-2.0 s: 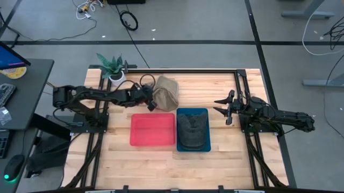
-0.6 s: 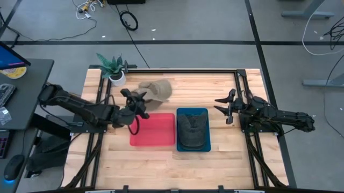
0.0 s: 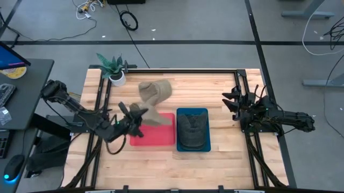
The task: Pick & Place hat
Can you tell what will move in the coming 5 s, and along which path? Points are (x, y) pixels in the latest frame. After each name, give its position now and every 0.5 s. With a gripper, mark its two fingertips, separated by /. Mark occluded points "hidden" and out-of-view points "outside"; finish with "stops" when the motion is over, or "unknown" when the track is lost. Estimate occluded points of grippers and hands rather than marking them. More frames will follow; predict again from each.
tan baseball cap: (150, 115) (156, 132) (153, 152) (152, 151) (150, 154) (149, 158) (148, 155) (150, 142) (153, 133) (153, 130) (153, 127)
robot's left gripper: (148, 110)/(148, 110) (152, 127)/(152, 127) (151, 143)/(151, 143) (150, 144)/(150, 144) (150, 146)/(150, 146) (150, 145)/(150, 145) (152, 141)/(152, 141) (152, 133)/(152, 134) (148, 123)/(150, 129) (134, 116)/(138, 128) (133, 118)/(137, 128)
robot's right gripper: (222, 99)/(222, 94) (220, 109)/(219, 103) (208, 122)/(205, 115) (183, 136)/(180, 129) (165, 150)/(162, 143) (157, 162)/(153, 156) (153, 161)/(153, 161) (155, 139)/(155, 139) (161, 132)/(161, 132) (164, 128)/(164, 128) (163, 123)/(163, 123)

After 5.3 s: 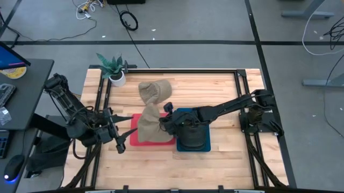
tan baseball cap: (153, 126) (153, 130) (154, 129) (155, 130) (156, 130) stops
robot's right gripper: (160, 122)/(160, 122) (157, 124)/(157, 124) (160, 125)/(160, 125) (162, 127)/(162, 127) (164, 129)/(162, 124) (154, 113)/(155, 106) (155, 119)/(155, 113) (159, 126)/(157, 120) (160, 122)/(160, 116) (157, 122)/(157, 116) (155, 101)/(158, 96)

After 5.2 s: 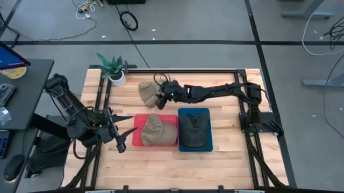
robot's left gripper: (133, 117)/(137, 127) (134, 112)/(139, 122) (133, 109)/(138, 119) (133, 109)/(138, 118) (134, 110)/(139, 120) (134, 111)/(139, 120) (134, 111)/(139, 121) (134, 111)/(139, 121) (134, 111)/(139, 121) (134, 111)/(139, 121) (137, 108)/(142, 117)
robot's right gripper: (156, 95)/(159, 91) (158, 91)/(162, 87) (166, 90)/(169, 86) (170, 85)/(173, 83) (169, 86)/(173, 85) (168, 86)/(171, 85) (168, 87)/(171, 87) (168, 86)/(171, 86) (170, 87)/(171, 87) (172, 86)/(172, 86) (174, 83)/(174, 83)

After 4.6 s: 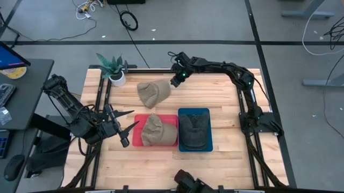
robot's left gripper: (134, 111)/(139, 121) (140, 106)/(145, 115) (148, 92)/(153, 99) (147, 83)/(152, 89) (148, 78)/(152, 82) (153, 79)/(156, 84) (153, 82)/(156, 87) (154, 86)/(157, 90) (153, 89)/(158, 91) (155, 92)/(160, 94) (162, 92)/(163, 92)
robot's right gripper: (171, 85)/(171, 85) (179, 84)/(179, 84) (196, 104)/(196, 103) (208, 111)/(208, 111) (209, 113)/(209, 113) (209, 115)/(209, 114) (209, 115)/(209, 114) (209, 115)/(209, 114) (209, 113)/(209, 113) stops

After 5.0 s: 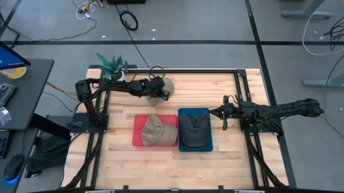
tan baseball cap: (159, 131) (159, 131) (159, 131) (159, 131) (161, 132) (162, 132) (165, 135) stops
tan baseball cap: (159, 91) (161, 103) (160, 121) (161, 127) (162, 130) (163, 132) (165, 136) stops
pink plastic tray: (155, 130) (155, 130) (155, 130) (156, 131) (157, 131) (159, 131) (161, 133) stops
blue plastic tray: (195, 130) (195, 130) (195, 130) (196, 130) (197, 130) (198, 130) (200, 130) stops
robot's left gripper: (162, 92)/(163, 92) (167, 99)/(167, 99) (163, 127)/(163, 128) (163, 136)/(163, 136) (160, 136)/(161, 137) (166, 137)/(167, 140) (169, 135)/(172, 140) (162, 146)/(165, 151) (158, 141)/(161, 146) (172, 143)/(174, 150) (181, 132)/(182, 138)

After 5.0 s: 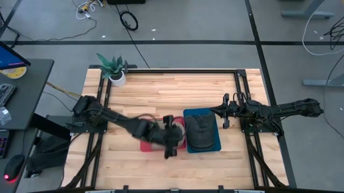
robot's left gripper: (181, 132)/(182, 138) (171, 127)/(170, 132) (152, 121)/(151, 126) (150, 121)/(149, 127) (137, 121)/(135, 128) (134, 120)/(132, 126) stops

